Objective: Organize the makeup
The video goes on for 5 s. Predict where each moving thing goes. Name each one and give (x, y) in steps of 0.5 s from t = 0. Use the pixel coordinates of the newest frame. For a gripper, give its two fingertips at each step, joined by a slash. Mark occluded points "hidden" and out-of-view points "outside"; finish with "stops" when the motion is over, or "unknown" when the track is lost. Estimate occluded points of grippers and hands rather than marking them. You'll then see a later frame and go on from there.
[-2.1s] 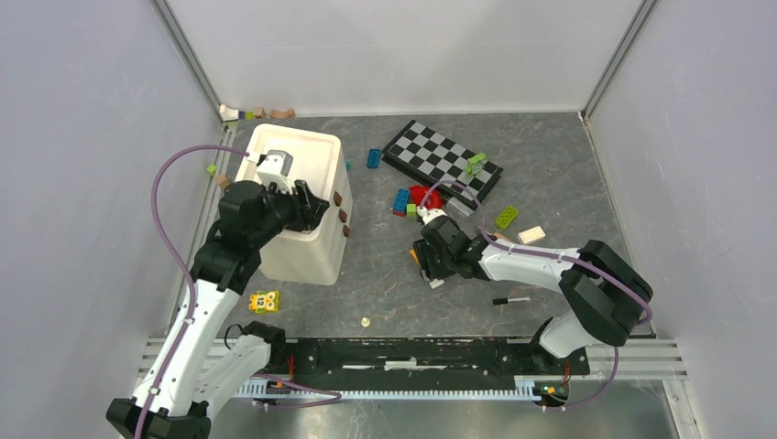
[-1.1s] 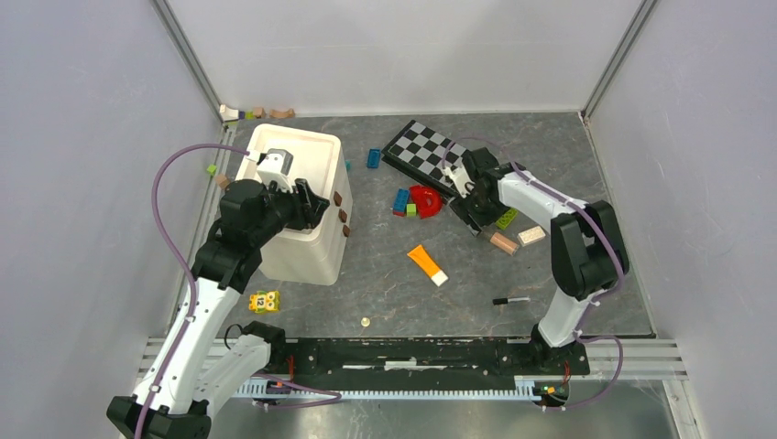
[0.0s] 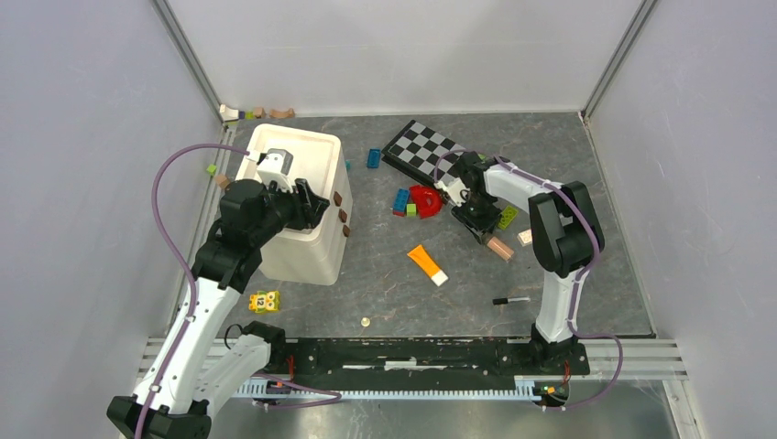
peach foundation bottle with grey cap: (495, 245) (480, 209) (389, 162) (323, 157) (301, 154) (297, 148) (294, 143) (291, 144) stops
robot's left gripper: (310, 199)/(328, 202) (307, 199)/(324, 202) (269, 203)/(294, 204) (223, 206)/(252, 201) (224, 213)/(253, 208) (221, 216)/(251, 211) (220, 218)/(251, 212) (220, 218)/(251, 212) (221, 219)/(253, 213) (220, 221)/(254, 215) (239, 228)/(272, 223)
robot's right gripper: (481, 242)/(488, 235) (462, 198)/(471, 192) (380, 143)/(389, 136) (302, 120)/(311, 113) (284, 142)/(293, 133) (282, 132)/(291, 124) (284, 126)/(293, 118) (277, 131)/(286, 123) (272, 139)/(282, 127) (278, 135)/(298, 114) (403, 138)/(431, 122)

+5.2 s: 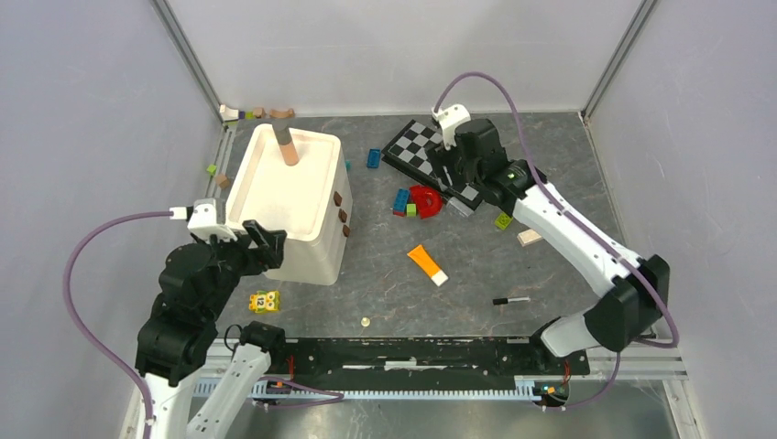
clear bottle with black cap: (458, 206) (458, 206) (458, 206) (458, 207) (459, 207) (458, 209) (458, 210) (459, 208) (460, 212) (459, 234) (458, 255)
robot's right gripper: (439, 171)/(464, 157) (444, 213)/(461, 199) (451, 207)/(466, 195) (452, 207)/(464, 196) (449, 210)/(461, 199) (448, 211)/(461, 199) (441, 213)/(454, 199) (444, 219)/(457, 205) (448, 218)/(461, 204) (447, 222)/(455, 214) (448, 258)/(459, 248)

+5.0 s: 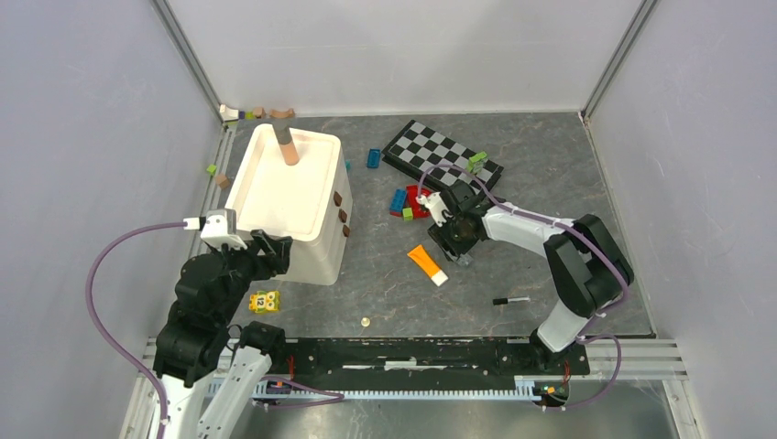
clear bottle with black cap: (458, 255) (458, 254) (458, 253) (442, 239) (382, 200) (314, 174) (274, 175) (271, 167) (269, 161) stops
robot's left gripper: (262, 239)/(289, 237) (262, 239)/(289, 236) (262, 239)/(289, 236) (261, 239)/(289, 236) (252, 241)/(281, 236) (225, 239)/(256, 229) (205, 237)/(238, 225) stops
robot's right gripper: (449, 258)/(459, 248) (447, 256)/(459, 245) (446, 253)/(458, 243) (439, 235)/(448, 227) (366, 193)/(376, 183) (294, 169)/(302, 158) (254, 173)/(263, 160) (251, 157)/(262, 146) (254, 154)/(265, 144) stops

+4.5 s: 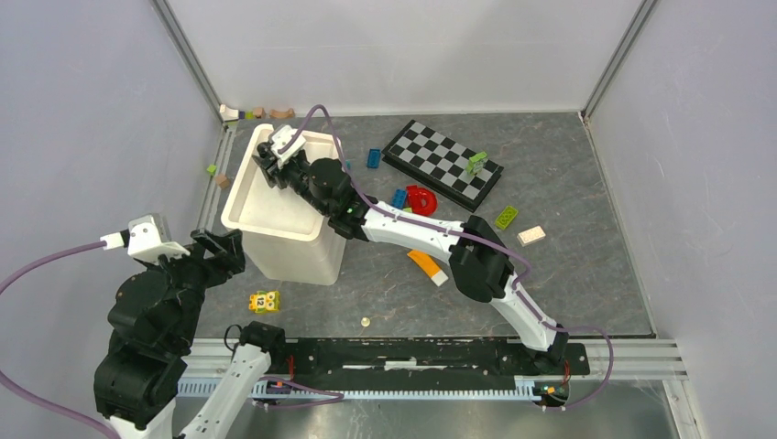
orange tube with white cap: (427, 264) (427, 264) (427, 264) (427, 264) (427, 264) (427, 264) (428, 264) (428, 262) (425, 264) (421, 252) (418, 239)
robot's left gripper: (205, 240)/(238, 229) (205, 240)/(238, 229) (207, 240)/(240, 229) (215, 244)/(248, 233) (230, 244)/(262, 235) (249, 246)/(278, 238) (252, 243)/(280, 236) (251, 243)/(279, 236) (252, 244)/(280, 237) (282, 222)/(305, 221) (304, 209)/(323, 211)
robot's right gripper: (253, 155)/(267, 142) (249, 157)/(267, 140) (244, 146)/(263, 127) (304, 189)/(322, 163) (403, 227)/(424, 207) (436, 265)/(455, 251) (430, 271)/(445, 258) (429, 271)/(436, 265) (430, 272)/(432, 270) (427, 257)/(430, 254) (420, 247)/(422, 245)

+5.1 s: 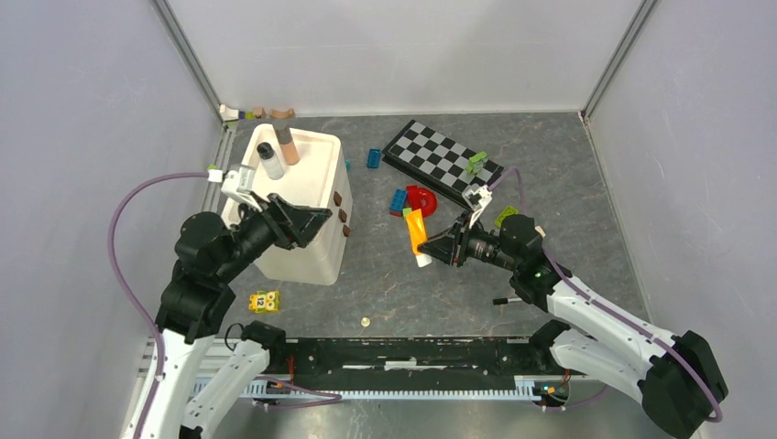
orange tube with white cap: (418, 236) (420, 235) (421, 235) (422, 237) (423, 238) (421, 244) (417, 254) (414, 266) (415, 273) stops
robot's left gripper: (313, 207)/(331, 210) (376, 225)/(399, 233) (400, 227)/(420, 235) (410, 229)/(425, 234) (419, 231)/(425, 233) (422, 232)/(426, 233) (416, 244)/(419, 246) (414, 259)/(415, 262) (415, 266)/(417, 270) stops

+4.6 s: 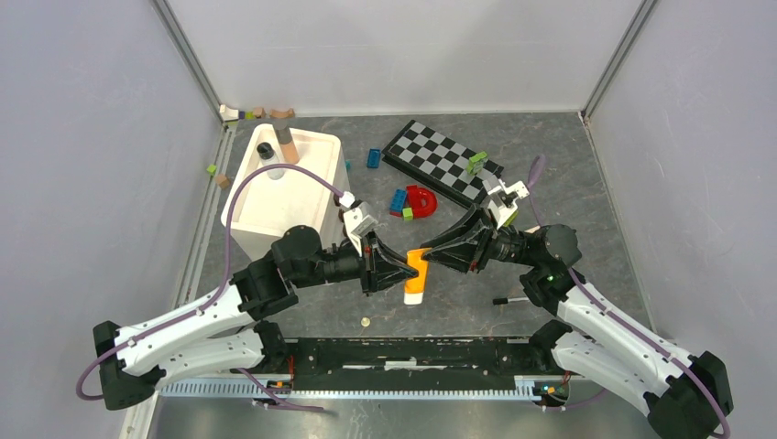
orange tube with white cap: (415, 275) (416, 275) (416, 275) (417, 271) (418, 269) (412, 256) (400, 201) (352, 188) (302, 177) (258, 168) (261, 169)
robot's left gripper: (416, 268)/(418, 271) (416, 267)/(418, 271) (415, 262)/(421, 276) (422, 268)/(426, 281) (426, 276)/(426, 277) (401, 252)/(416, 278) (282, 225)/(312, 235) (223, 219)/(261, 220) (210, 220)/(247, 220) stops
robot's right gripper: (421, 254)/(420, 247) (421, 256)/(420, 249) (421, 253)/(421, 253) (425, 248)/(425, 248) (425, 247)/(425, 247) (417, 236)/(417, 236) (402, 181)/(402, 181) (321, 158)/(321, 158) (268, 157)/(268, 157) (253, 151)/(253, 151) (256, 153)/(256, 153)

